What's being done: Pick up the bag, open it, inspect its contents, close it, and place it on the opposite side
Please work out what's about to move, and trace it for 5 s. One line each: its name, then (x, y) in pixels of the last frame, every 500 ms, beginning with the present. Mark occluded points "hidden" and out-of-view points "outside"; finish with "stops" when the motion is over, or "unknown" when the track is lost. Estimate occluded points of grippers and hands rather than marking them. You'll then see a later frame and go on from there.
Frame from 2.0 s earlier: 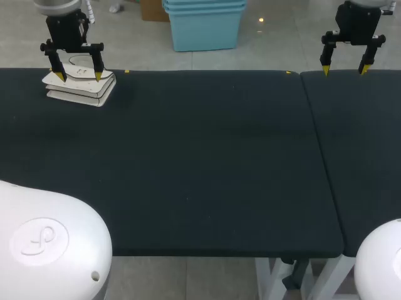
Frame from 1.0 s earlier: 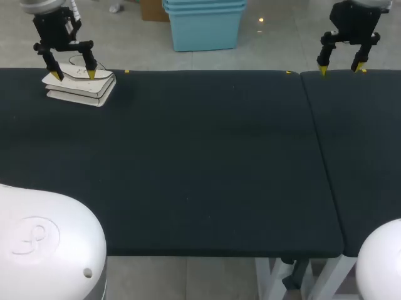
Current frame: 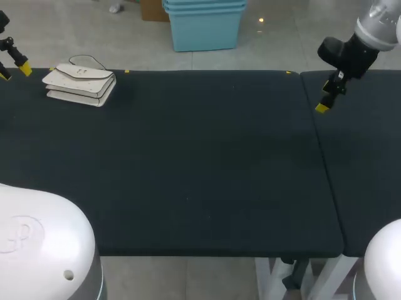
robot's left gripper: (16, 72) (10, 70) (11, 63) (10, 65) (10, 63) (25, 64) (35, 71) (44, 75) (47, 74) (48, 77) (48, 84)
robot's right gripper: (325, 97) (318, 106) (304, 115) (302, 122) stops

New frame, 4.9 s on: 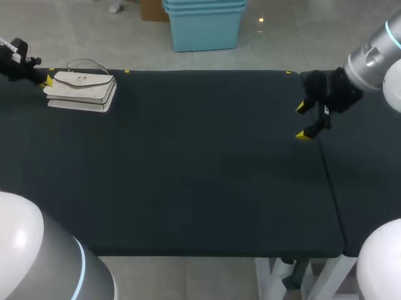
white handbag: (81, 90) (82, 94) (82, 94) (84, 95) (95, 105) (103, 112) (103, 112) (103, 112) (107, 114) (122, 123) (131, 128)
robot's left gripper: (48, 83) (46, 85) (45, 81) (52, 85) (62, 94) (70, 97) (60, 89) (66, 98) (70, 106) (89, 119) (91, 113)

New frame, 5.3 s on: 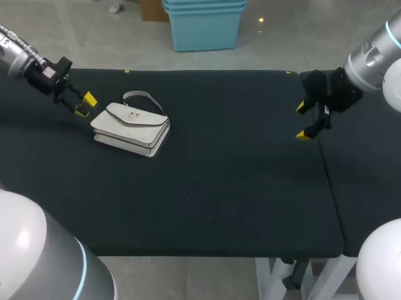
white handbag: (131, 128) (131, 128) (131, 128) (130, 129) (133, 131) (141, 134) (153, 134) (164, 139) (175, 144) (179, 142) (182, 138)
robot's left gripper: (87, 107) (96, 112) (100, 117) (99, 118) (99, 118) (111, 128) (122, 121) (138, 128) (145, 132) (148, 134) (148, 134)

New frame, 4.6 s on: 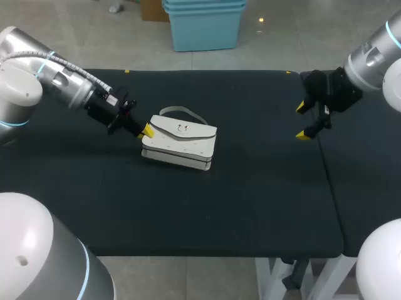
white handbag: (179, 141) (182, 137) (202, 141) (217, 142) (229, 144) stops
robot's left gripper: (148, 134) (150, 134) (171, 138) (187, 139) (198, 142) (197, 139) (179, 133) (166, 123) (160, 119) (158, 109) (161, 100)
robot's right gripper: (302, 122) (302, 122) (302, 122) (302, 122) (302, 122) (302, 122) (302, 118) (290, 113) (281, 121) (274, 119) (255, 136)

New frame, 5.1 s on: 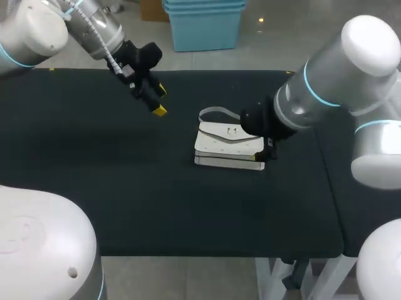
robot's left gripper: (161, 100) (169, 103) (170, 105) (175, 109) (178, 112) (181, 114) (191, 122) (203, 130) (210, 134) (214, 130) (213, 114)
robot's right gripper: (255, 138) (252, 146) (254, 149) (252, 148) (250, 150) (246, 152) stops

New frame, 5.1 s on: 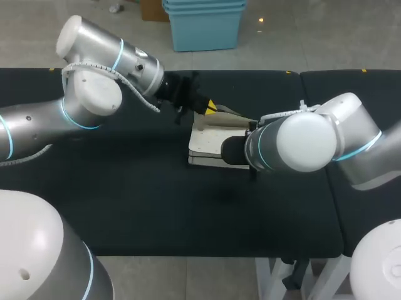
white handbag: (225, 139) (225, 140) (225, 140) (225, 139) (225, 137) (225, 137) (222, 136) (222, 136) (223, 126) (222, 121) (227, 117)
robot's left gripper: (212, 110) (211, 110) (214, 116) (220, 113) (223, 112) (221, 113) (219, 112) (219, 112) (220, 99) (218, 94) (220, 85)
robot's right gripper: (244, 151) (244, 152) (244, 152) (244, 152) (244, 152) (244, 152) (245, 150) (248, 138) (252, 123) (254, 107) (254, 99)

